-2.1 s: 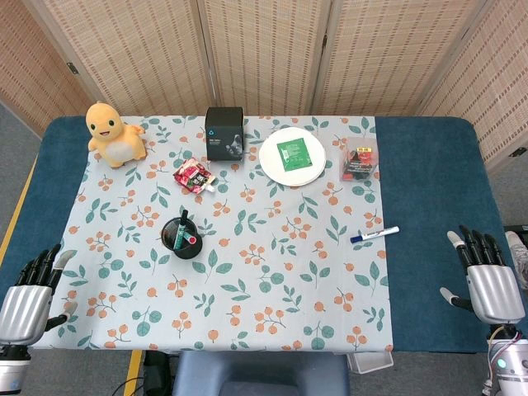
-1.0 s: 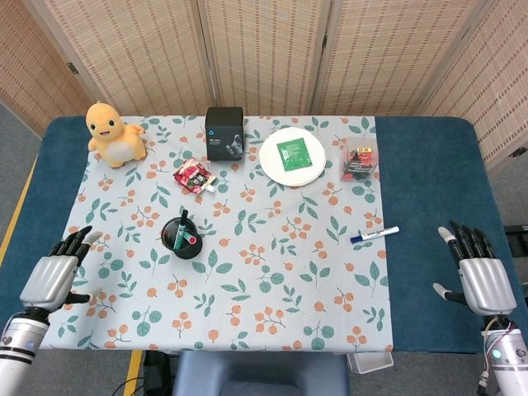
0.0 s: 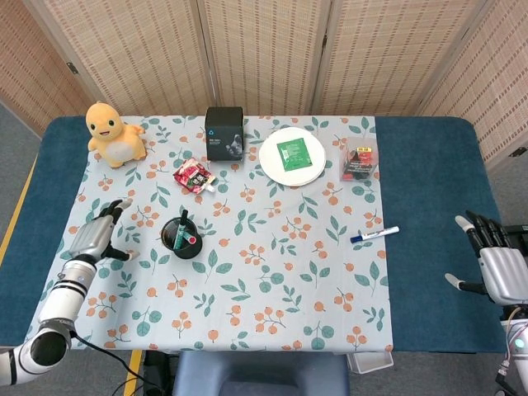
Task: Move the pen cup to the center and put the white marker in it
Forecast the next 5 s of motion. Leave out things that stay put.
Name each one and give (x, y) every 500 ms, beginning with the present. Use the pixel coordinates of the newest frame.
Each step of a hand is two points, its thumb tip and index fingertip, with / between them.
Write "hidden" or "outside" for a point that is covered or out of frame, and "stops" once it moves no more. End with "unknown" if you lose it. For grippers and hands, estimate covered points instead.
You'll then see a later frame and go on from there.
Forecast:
black mesh pen cup: (182, 238) (182, 238) (182, 238) (182, 238) (182, 238) (182, 238) (182, 238) (184, 240) (188, 239) (207, 237) (228, 235)
left robot hand: (138, 253)/(132, 200) (150, 250)/(134, 203) (153, 251)/(136, 205) (158, 248)/(143, 204) (170, 250)/(155, 207) (179, 255)/(166, 211) (188, 256)/(176, 211) (195, 254)/(182, 208) (198, 251)/(184, 204) (217, 249)/(205, 200) (239, 247)/(229, 198)
right robot hand: (446, 275)/(456, 217) (442, 276)/(450, 219) (444, 277)/(452, 219) (444, 276)/(452, 218) (444, 277)/(451, 219) (445, 279)/(454, 220) (447, 279)/(457, 220) (447, 279)/(458, 220) (447, 279)/(457, 221) (450, 279)/(462, 220) (456, 280)/(471, 219)

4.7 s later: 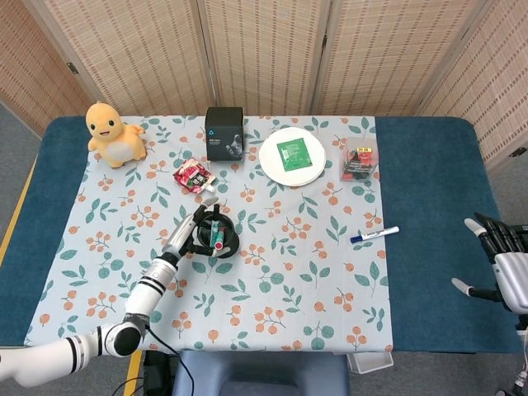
black mesh pen cup: (219, 236) (234, 234) (245, 235) (249, 238) (251, 242) stops
left robot hand: (229, 248)/(218, 199) (245, 246)/(236, 197) (256, 246)/(248, 198) (260, 252)/(252, 203) (259, 259)/(254, 208) (221, 261)/(215, 203) (148, 282)/(139, 221) (92, 294)/(80, 234) (87, 288)/(73, 228) (87, 283)/(72, 225) (87, 281)/(71, 223)
right robot hand: (452, 279)/(465, 219) (459, 280)/(474, 219) (461, 281)/(476, 221) (461, 282)/(476, 222) (463, 282)/(479, 221) (460, 283)/(476, 223) (456, 280)/(466, 223) (441, 271)/(437, 232) (408, 248)/(398, 225) (392, 249)/(380, 227) (380, 249)/(366, 229)

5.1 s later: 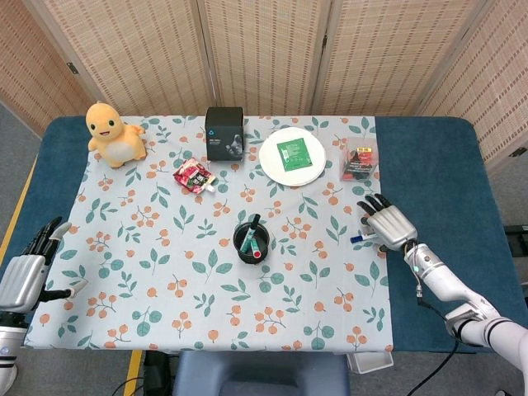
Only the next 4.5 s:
white marker with blue cap: (375, 234) (375, 234) (375, 234) (371, 228) (348, 217) (306, 218) (265, 230) (251, 239) (244, 241) (243, 240)
left robot hand: (87, 281)/(70, 223) (83, 281)/(66, 222) (80, 281)/(62, 222) (79, 282)/(60, 223) (78, 280)/(56, 219) (67, 276)/(41, 217) (44, 280)/(14, 220) (32, 283)/(4, 224) (29, 284)/(0, 226) (44, 282)/(17, 225)
right robot hand: (379, 248)/(364, 229) (372, 245)/(361, 232) (371, 242)/(363, 235) (368, 237)/(363, 230) (343, 225)/(345, 219) (302, 220)/(306, 214) (261, 233)/(266, 225) (247, 242)/(250, 232) (264, 242)/(264, 201) (385, 245)/(392, 185)

